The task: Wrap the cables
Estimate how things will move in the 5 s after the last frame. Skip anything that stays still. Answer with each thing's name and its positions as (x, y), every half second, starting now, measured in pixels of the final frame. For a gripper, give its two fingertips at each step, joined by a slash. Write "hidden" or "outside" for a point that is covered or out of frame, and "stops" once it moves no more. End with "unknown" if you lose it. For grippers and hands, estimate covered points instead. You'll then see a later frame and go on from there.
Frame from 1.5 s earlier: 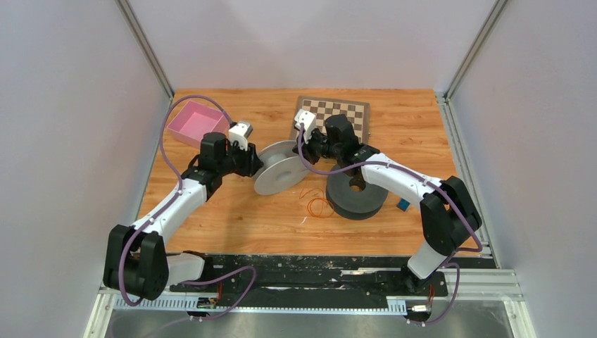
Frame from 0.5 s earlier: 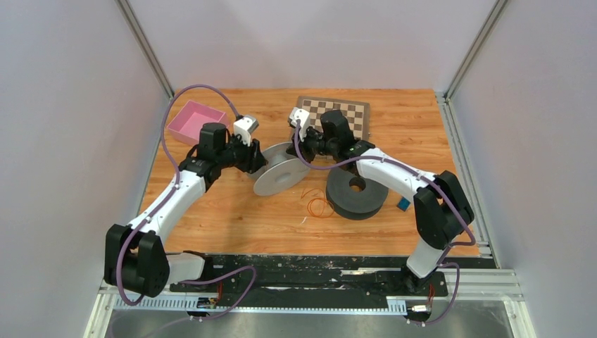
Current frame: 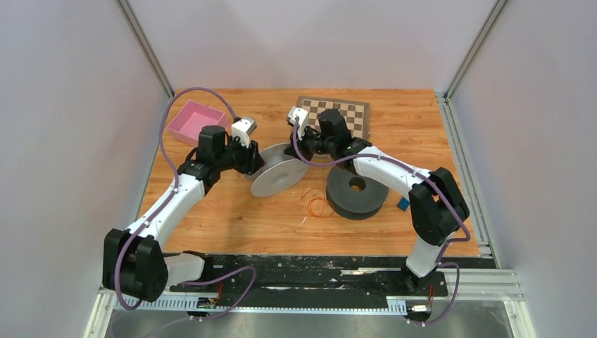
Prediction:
white perforated spool: (279, 170) (277, 170) (276, 170) (274, 170) (274, 170) (274, 173) (275, 175) (276, 176) (272, 177) (260, 170) (255, 156)
thin orange cable: (316, 203) (316, 202) (316, 202) (315, 202) (315, 202) (315, 202) (315, 202) (315, 202) (315, 201) (309, 197) (300, 194)
robot's left gripper: (257, 158)/(265, 162) (256, 154)/(264, 159) (258, 156)/(265, 160) (261, 155)/(263, 156) (262, 156)/(262, 156) (260, 158)/(263, 160) (259, 159)/(264, 162) (261, 161)/(264, 163) (261, 164)/(261, 164) (245, 156)/(245, 156) (236, 146)/(236, 146)
robot's right gripper: (285, 152)/(285, 151) (285, 149)/(286, 148) (285, 149)/(285, 149) (285, 149)/(285, 149) (285, 144)/(286, 142) (283, 148)/(283, 148) (281, 152)/(281, 151) (281, 154)/(281, 154) (281, 150)/(284, 146) (293, 172)/(301, 158) (285, 185)/(292, 167)

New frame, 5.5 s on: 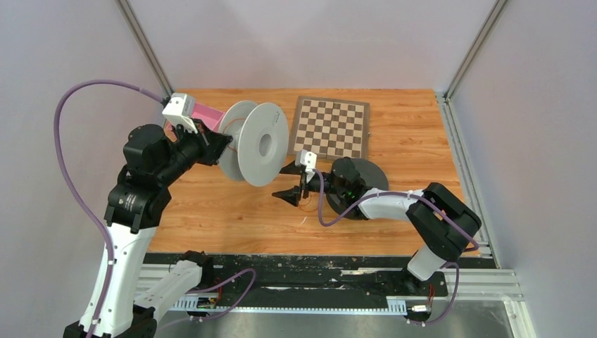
white perforated spool: (253, 143) (251, 138) (247, 126) (235, 121) (248, 141) (255, 165) (254, 183) (261, 170) (261, 139) (256, 132) (243, 125)
thin orange cable: (297, 191) (298, 190) (289, 184) (275, 220) (262, 219) (261, 181) (279, 170) (282, 165) (294, 192) (285, 200) (276, 195)
robot's left gripper: (231, 136)/(231, 136) (228, 132)/(228, 132) (224, 124)/(224, 124) (215, 121)/(215, 121) (228, 140)/(228, 140) (242, 155)/(242, 155) (242, 172)/(242, 172) (244, 160)/(244, 160) (236, 138)/(236, 138) (230, 135)/(230, 135) (217, 130)/(217, 130)
robot's right gripper: (272, 192)/(277, 171) (278, 181)/(288, 162) (291, 190)/(291, 190) (276, 218)/(276, 217) (258, 247)/(258, 246) (249, 179)/(250, 178) (275, 153)/(276, 152) (298, 150)/(299, 150) (296, 181)/(297, 180) (274, 198)/(274, 197) (267, 222)/(267, 221)

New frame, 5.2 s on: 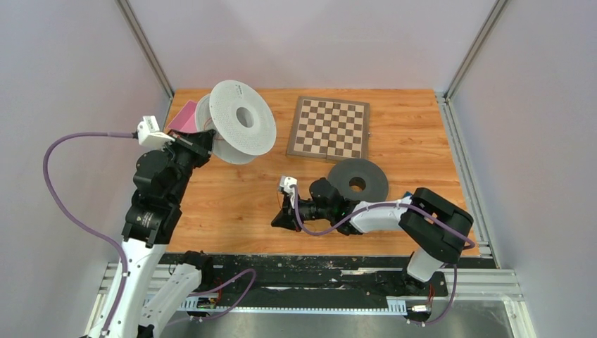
white perforated spool: (236, 122) (233, 142) (244, 157) (254, 172) (263, 184) (265, 181) (267, 177) (259, 153) (251, 141) (247, 136) (243, 136)
thin orange cable: (272, 191) (247, 178) (256, 175) (265, 172) (271, 170) (265, 169) (270, 170) (269, 161) (261, 156) (253, 152) (246, 148)
robot's left gripper: (213, 129)/(213, 129) (218, 140)/(218, 140) (235, 152)/(235, 152) (247, 167)/(247, 167) (253, 175)/(253, 175) (248, 167)/(248, 167) (242, 159)/(242, 159) (228, 141)/(228, 141) (222, 140)/(222, 140) (220, 140)/(220, 140) (217, 143)/(217, 143)
robot's right gripper: (271, 224)/(271, 224) (247, 198)/(247, 198) (243, 166)/(243, 165) (262, 155)/(262, 155) (284, 160)/(285, 159) (292, 169)/(292, 169) (287, 165)/(287, 164) (285, 173)/(285, 172) (281, 171)/(282, 170) (266, 167)/(266, 167) (254, 160)/(254, 160)

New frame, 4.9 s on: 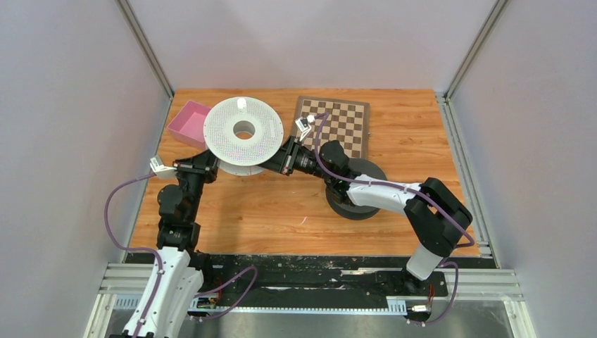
white perforated spool: (243, 136) (240, 138) (236, 139) (233, 140) (233, 137) (233, 134) (234, 134) (240, 134) (248, 134) (253, 135) (257, 137)
thin orange cable: (246, 148) (244, 149) (241, 149) (240, 149) (238, 148) (237, 146) (238, 146) (245, 146) (254, 146) (259, 147) (262, 147)
robot's left gripper: (218, 143)/(218, 143) (212, 143)/(212, 143) (212, 153)/(212, 153) (214, 153)/(214, 153) (216, 147)/(216, 147) (215, 146)/(215, 146) (214, 147)/(214, 147) (217, 143)/(217, 143) (226, 141)/(226, 141) (230, 141)/(230, 141) (233, 142)/(233, 142)
robot's right gripper: (254, 160)/(254, 161) (242, 153)/(243, 153) (250, 143)/(252, 144) (260, 148)/(262, 149) (260, 150)/(260, 150) (242, 159)/(242, 159) (245, 159)/(249, 160) (268, 166)/(275, 163) (278, 170)/(286, 162) (278, 172)/(286, 163) (284, 161)/(294, 151)

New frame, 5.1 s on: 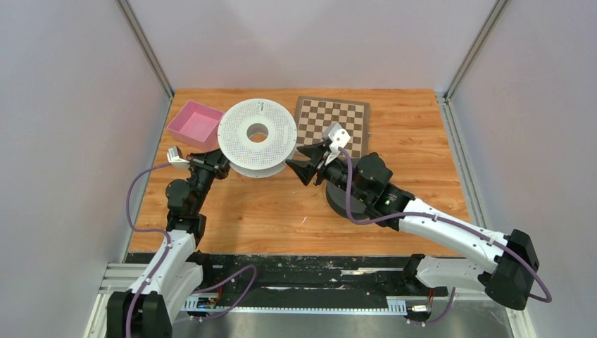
white perforated spool: (257, 137) (257, 136) (257, 135) (257, 135) (257, 133) (255, 129) (253, 127) (251, 124) (247, 121) stops
thin orange cable: (263, 148) (265, 147) (267, 147) (268, 148) (266, 146) (260, 143) (258, 140) (255, 137) stops
robot's left gripper: (234, 142)/(234, 142) (234, 141)/(234, 141) (234, 140)/(234, 140) (234, 140)/(234, 140) (233, 137)/(233, 137) (232, 134)/(232, 134) (231, 134)/(231, 134) (230, 132)/(230, 132) (226, 127)/(226, 127) (224, 125)/(224, 125) (225, 130)/(225, 130)
robot's right gripper: (286, 160)/(296, 149) (305, 154)/(315, 138) (302, 178)/(307, 161) (297, 173)/(300, 163) (286, 178)/(286, 178) (268, 171)/(267, 171) (265, 160)/(265, 160) (263, 157)/(263, 157) (263, 151)/(263, 151) (263, 141)/(262, 142) (272, 156)/(270, 158)

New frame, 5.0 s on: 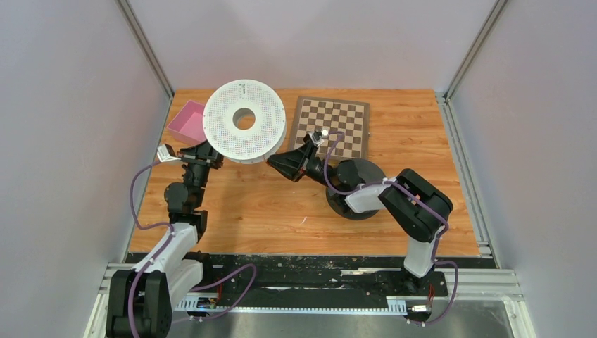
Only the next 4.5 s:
white perforated spool: (244, 121) (253, 127) (259, 131) (262, 136) (265, 140) stops
thin orange cable: (250, 136) (260, 143) (268, 149) (272, 155) (276, 162) (279, 167) (278, 166) (271, 163) (264, 162) (262, 159)
robot's left gripper: (224, 130)/(224, 130) (231, 134)/(231, 134) (233, 133)/(233, 133) (238, 145)/(238, 145) stops
robot's right gripper: (271, 155)/(269, 157) (287, 161)/(286, 163) (296, 168)/(302, 153) (287, 199)/(280, 190) (292, 194)/(280, 192) (292, 191)/(280, 190) (286, 188)/(285, 188) (267, 190)/(266, 190) (248, 183)/(248, 183) (245, 174)/(245, 173)

